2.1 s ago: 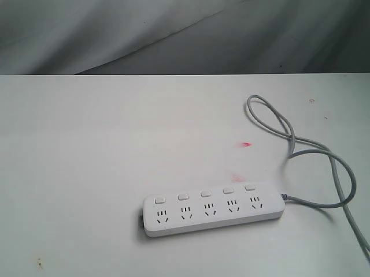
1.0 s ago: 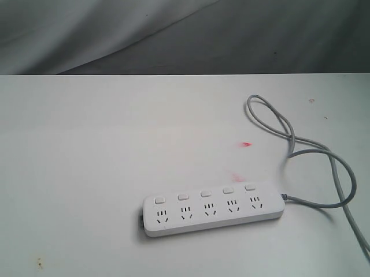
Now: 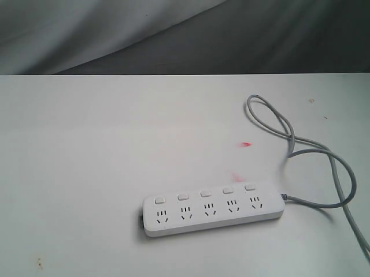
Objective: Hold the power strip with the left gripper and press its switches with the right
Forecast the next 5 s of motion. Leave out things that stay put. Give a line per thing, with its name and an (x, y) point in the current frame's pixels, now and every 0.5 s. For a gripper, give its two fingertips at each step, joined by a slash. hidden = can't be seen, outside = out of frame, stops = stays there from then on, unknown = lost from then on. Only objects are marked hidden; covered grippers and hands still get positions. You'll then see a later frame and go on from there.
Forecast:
robot's left gripper: outside outside outside (50, 56)/(50, 56) (82, 122)/(82, 122) (76, 121)/(76, 121) (91, 146)/(84, 165) (130, 159)/(107, 209) (147, 176)/(130, 220) (161, 178)/(155, 219) (162, 189)/(155, 229)

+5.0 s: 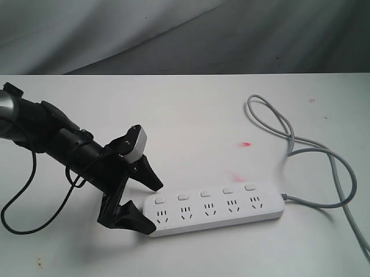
white power strip: (213, 209) (214, 209) (215, 210) (217, 212) (220, 215) (223, 218) (225, 220) (228, 220) (235, 212) stops
robot's left gripper: (162, 189)/(155, 229) (162, 191)/(154, 230) (162, 197)/(154, 230) (160, 204)/(149, 238) (167, 211)/(153, 248) (168, 213)/(154, 249) (182, 208)/(169, 254) (183, 214)/(176, 259) (183, 209)/(179, 247) stops

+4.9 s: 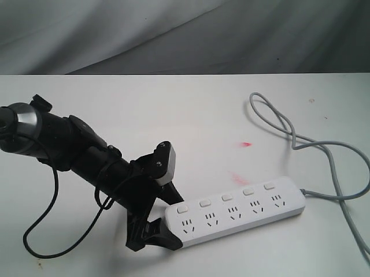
robot's right gripper: outside outside outside outside outside outside (252, 63)/(252, 63) (201, 138)/(200, 121) (190, 143)/(188, 122) (192, 149)/(189, 127) (173, 174)/(168, 148)

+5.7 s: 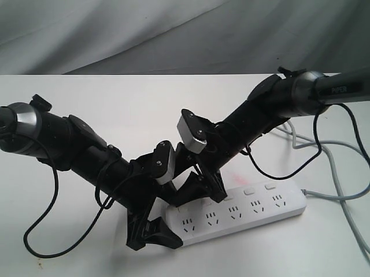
robot's right gripper: (172, 202)/(165, 177) (174, 206)/(167, 180) (175, 208)/(169, 183) (177, 208)/(172, 183) (181, 206)/(176, 182) (187, 190)/(180, 165) (200, 189)/(193, 163) (200, 199)/(194, 174) (201, 197)/(195, 172) (201, 197)/(195, 172) (201, 206)/(194, 182)

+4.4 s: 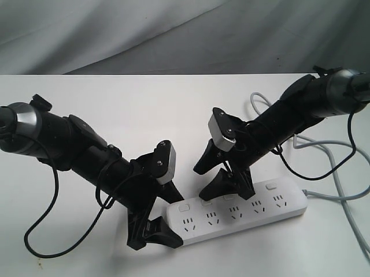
robot's right gripper: (201, 197)/(195, 172) (202, 202)/(196, 177) (199, 206)/(194, 182) (198, 199)/(192, 174) (202, 203)/(196, 179) (199, 205)/(194, 180) (203, 189)/(197, 163) (223, 182)/(217, 157) (224, 189)/(218, 165) (224, 191)/(219, 167) (225, 191)/(220, 167)

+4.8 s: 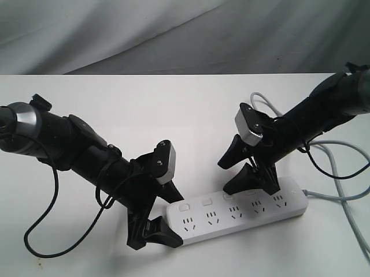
robot's right gripper: (225, 191)/(220, 167) (226, 193)/(221, 169) (223, 196)/(219, 173) (223, 198)/(220, 175) (228, 177)/(225, 154) (244, 171)/(242, 148) (247, 177)/(242, 154) (246, 188)/(241, 165) (247, 190)/(242, 167) stops

